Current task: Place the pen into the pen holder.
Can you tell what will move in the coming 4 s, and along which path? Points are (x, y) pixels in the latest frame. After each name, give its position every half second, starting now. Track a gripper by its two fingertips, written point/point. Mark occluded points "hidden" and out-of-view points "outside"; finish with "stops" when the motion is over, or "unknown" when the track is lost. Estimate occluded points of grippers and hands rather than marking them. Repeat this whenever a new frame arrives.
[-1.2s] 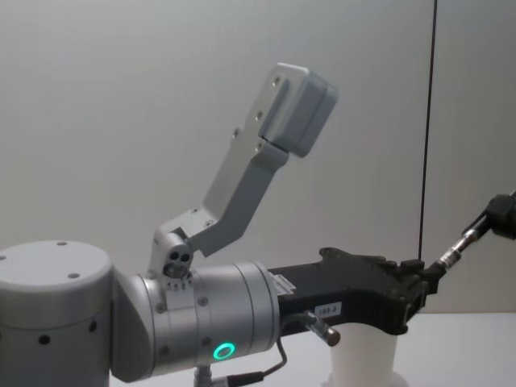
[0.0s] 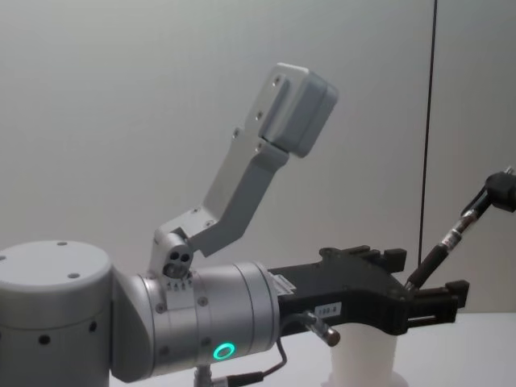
black and silver pen: (458, 230) (462, 218) (459, 183) (443, 168) (420, 194) (398, 226) (385, 251) hidden hidden
right gripper: (494, 188)/(502, 182) (494, 168)/(502, 164) (485, 135)/(493, 131) (462, 123)/(470, 119) (432, 148)/(440, 145) (406, 181)/(414, 178) (390, 207)/(398, 204) (386, 225)/(404, 222) (382, 229)/(409, 225)

